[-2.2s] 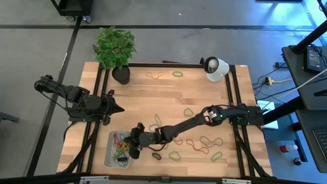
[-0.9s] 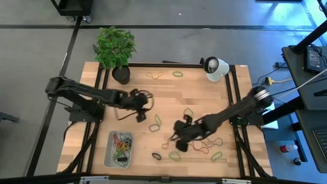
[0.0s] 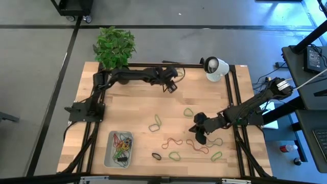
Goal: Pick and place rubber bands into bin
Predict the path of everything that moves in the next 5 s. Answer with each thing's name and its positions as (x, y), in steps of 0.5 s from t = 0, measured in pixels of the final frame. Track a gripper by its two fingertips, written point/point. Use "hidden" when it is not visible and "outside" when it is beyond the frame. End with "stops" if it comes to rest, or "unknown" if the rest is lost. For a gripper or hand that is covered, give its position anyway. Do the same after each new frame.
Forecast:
robot's left gripper: (168, 77)/(171, 81) (157, 74)/(162, 76) (156, 77)/(159, 79) (155, 84)/(155, 84) (157, 92)/(157, 92) (158, 85)/(159, 86) (153, 84)/(157, 87) (157, 89)/(157, 89) (157, 85)/(157, 85) (151, 91)/(151, 91) (128, 117)/(128, 117)
robot's right gripper: (189, 131)/(189, 131) (186, 123)/(186, 123) (185, 122)/(185, 121) (185, 123)/(185, 123) (185, 125)/(185, 125) (185, 125)/(185, 125) (185, 125)/(185, 125) (184, 120)/(184, 120) (184, 119)/(184, 119) (188, 126)/(188, 126) (188, 126)/(189, 126)

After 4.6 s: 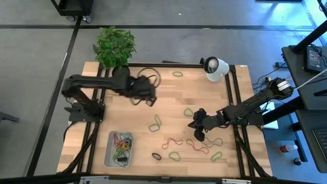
robot's left gripper: (146, 93)/(146, 93) (125, 124)/(126, 124) (121, 143)/(121, 143) (119, 141)/(123, 142) (147, 103)/(150, 105) (178, 80)/(180, 82) (180, 76)/(184, 81) (180, 76)/(184, 79) (169, 71)/(173, 72) (172, 73)/(175, 72) (179, 84)/(180, 84)

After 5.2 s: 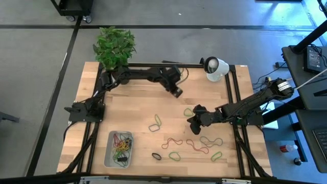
light green rubber band: (158, 120) (158, 120) (158, 120) hidden hidden hidden hidden hidden (117, 146) stops
robot's left gripper: (177, 93)/(177, 93) (161, 107)/(162, 108) (154, 116)/(158, 118) (155, 118)/(155, 118) (153, 120)/(153, 120) (119, 137)/(119, 137) (117, 140)/(117, 140) (117, 142)/(118, 143) (116, 129)/(117, 133) (124, 116)/(124, 116) (125, 106)/(125, 106)
robot's right gripper: (187, 121)/(187, 121) (188, 125)/(188, 124) (190, 130)/(190, 130) (192, 135)/(192, 135) (192, 136)/(192, 135) (191, 133)/(191, 133) (185, 129)/(185, 129) (181, 127)/(181, 127) (170, 124)/(170, 124) (172, 98)/(173, 97) (174, 79)/(181, 78)

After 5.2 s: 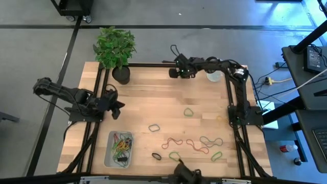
green rubber band: hidden (178, 74) hidden hidden hidden hidden hidden hidden (122, 137) stops
robot's left gripper: (125, 105)/(125, 105) (125, 102)/(125, 102) (125, 102)/(125, 102) (124, 104)/(125, 104) (125, 104)/(125, 104) (124, 109)/(124, 109) (123, 112)/(123, 112) (121, 116)/(121, 116) stops
robot's right gripper: (174, 78)/(180, 78) (172, 73)/(178, 74) (175, 87)/(178, 87) (173, 96)/(177, 95) (176, 98)/(178, 97) (170, 99)/(170, 99) (138, 118)/(138, 118) (122, 129)/(122, 129) (124, 140)/(124, 140) (124, 142)/(124, 141) (123, 143)/(125, 140)

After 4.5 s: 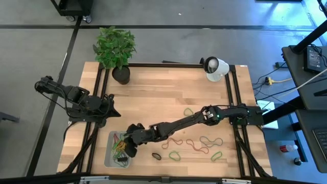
black rubber band: (156, 156) (156, 156) hidden hidden hidden hidden hidden hidden hidden (124, 151) (124, 154)
robot's left gripper: (121, 116)/(121, 116) (121, 116)/(121, 117) (127, 121)/(127, 121) (133, 122)/(133, 122) stops
robot's right gripper: (124, 142)/(124, 141) (123, 143)/(125, 140) (141, 150)/(141, 149) (154, 154)/(154, 153) (155, 156)/(155, 154) (157, 158)/(157, 155) (147, 152)/(147, 152) (123, 145)/(123, 145) (120, 145)/(122, 139) (122, 147)/(123, 142) (139, 155)/(139, 155)

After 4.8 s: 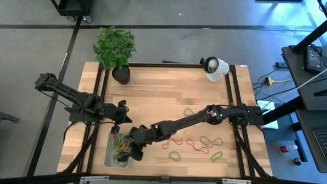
gray rubber band: hidden hidden (154, 128) hidden hidden hidden hidden hidden hidden (125, 143) (125, 143)
robot's left gripper: (132, 122)/(132, 122) (139, 127)/(139, 128) (156, 127)/(156, 130) (154, 123)/(155, 126) (152, 123)/(152, 123) (132, 133)/(132, 133) (116, 141)/(117, 142) (129, 132)/(132, 137) (163, 133)/(164, 138) (169, 137)/(169, 142) (170, 143)/(170, 143)
robot's right gripper: (129, 148)/(130, 146) (154, 164)/(154, 164) (179, 165)/(179, 165) (194, 161)/(194, 161) (194, 160)/(194, 160) (190, 156)/(190, 156) stops

